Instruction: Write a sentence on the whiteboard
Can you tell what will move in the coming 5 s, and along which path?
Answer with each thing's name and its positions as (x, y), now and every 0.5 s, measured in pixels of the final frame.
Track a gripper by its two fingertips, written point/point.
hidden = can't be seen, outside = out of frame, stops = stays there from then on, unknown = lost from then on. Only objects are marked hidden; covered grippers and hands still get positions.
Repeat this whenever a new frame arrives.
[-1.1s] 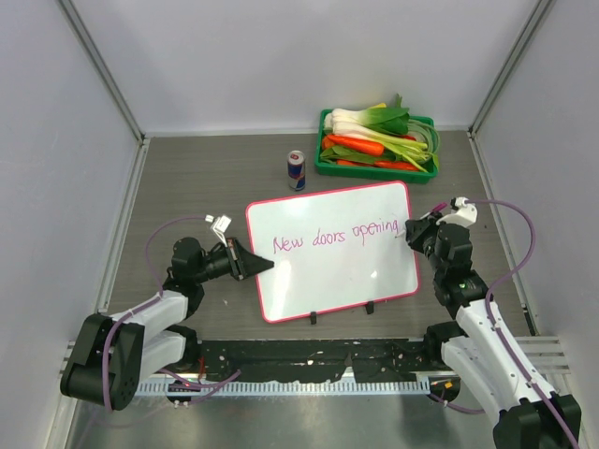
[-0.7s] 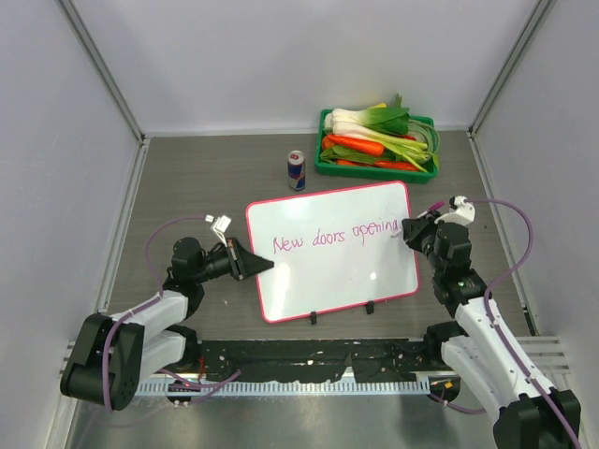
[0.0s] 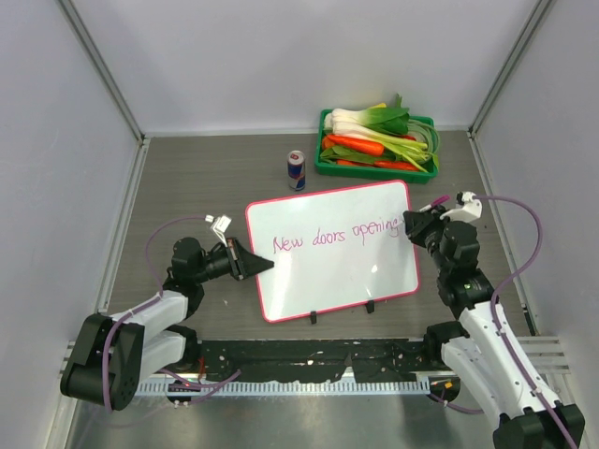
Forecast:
marker with magenta cap: (421, 211) (425, 210) (431, 214) (431, 215) (431, 217) (431, 218) (430, 218) (431, 218) (442, 220) hidden (431, 250)
robot's right gripper: (407, 214)/(410, 215) (412, 212)/(415, 213) (420, 215)/(423, 217) (416, 223)/(420, 224) (417, 223)/(420, 224) (419, 220)/(423, 221) (417, 220)/(420, 221) (417, 220)/(421, 221) (433, 224)/(436, 226) (436, 243)/(440, 245) (427, 239)/(443, 247)

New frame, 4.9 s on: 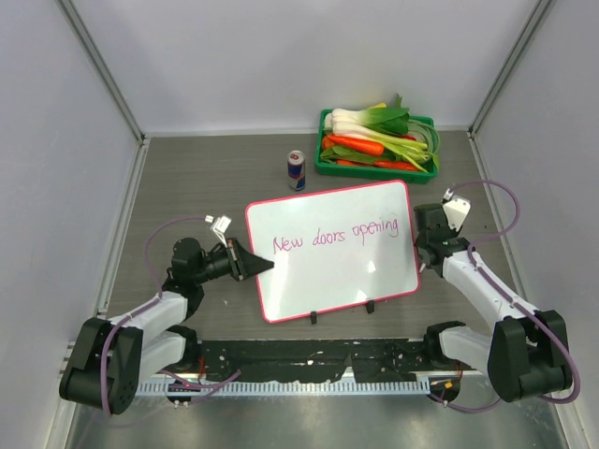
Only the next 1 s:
robot's left gripper: (270, 263)/(272, 263) (268, 262)/(271, 263) (249, 253)/(267, 259)
robot's right gripper: (429, 241)/(441, 247) (426, 235)/(445, 245) (428, 226)/(453, 239)

